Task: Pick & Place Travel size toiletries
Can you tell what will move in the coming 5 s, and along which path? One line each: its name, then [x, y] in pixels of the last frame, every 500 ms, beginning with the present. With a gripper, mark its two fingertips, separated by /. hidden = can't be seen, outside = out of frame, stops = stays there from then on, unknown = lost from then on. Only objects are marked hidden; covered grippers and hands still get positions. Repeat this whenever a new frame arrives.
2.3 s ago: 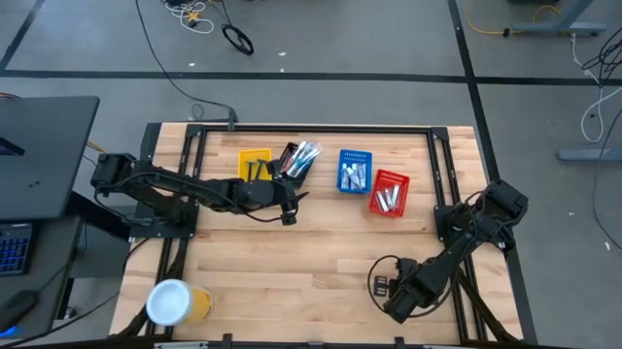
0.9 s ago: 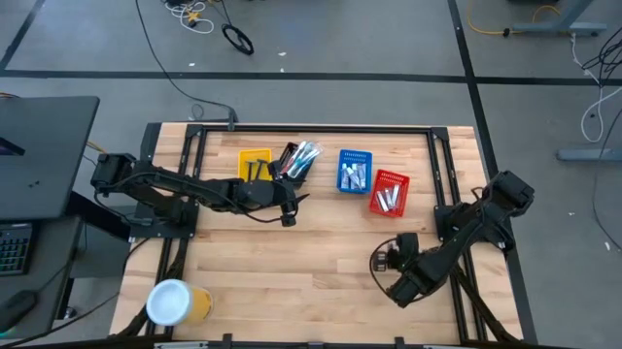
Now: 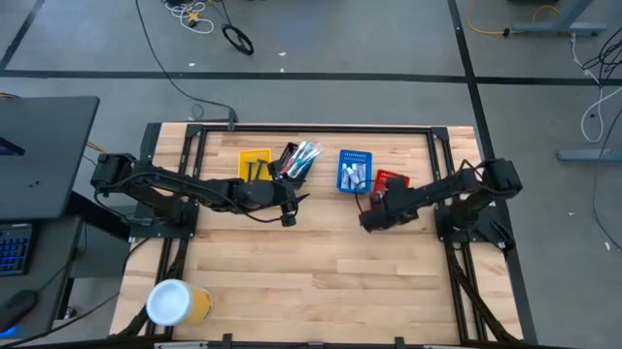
robot's left gripper: [305, 181]/[309, 193] [305, 180]/[308, 193] [258, 136]/[268, 146] [202, 123]/[214, 131] [197, 139]/[208, 144] [210, 146]/[220, 153] [233, 161]/[239, 172] [240, 172]/[245, 184] stops
robot's right gripper: [398, 191]/[404, 190] [379, 187]/[386, 185] [350, 198]/[352, 190] [347, 198]/[347, 188] [372, 194]/[371, 184] [395, 199]/[394, 190] [404, 206]/[402, 197] [403, 208]/[401, 199] [401, 211]/[398, 202] [395, 211]/[393, 202] [392, 213]/[390, 205]

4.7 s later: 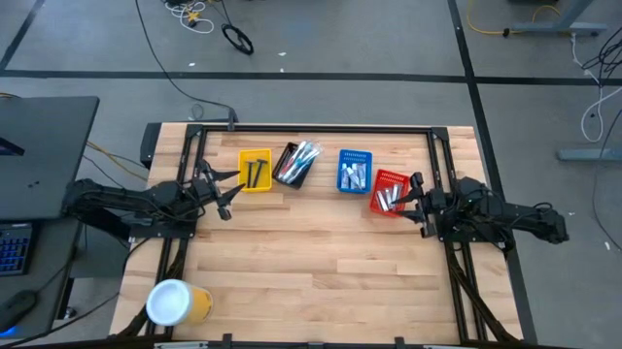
robot's left gripper: [240, 172]/[246, 184] [241, 172]/[246, 184] [240, 172]/[246, 184] [240, 172]/[246, 184] [240, 172]/[245, 184] [231, 166]/[236, 177] [229, 165]/[235, 176] [229, 165]/[235, 176] [239, 177]/[242, 189] stops

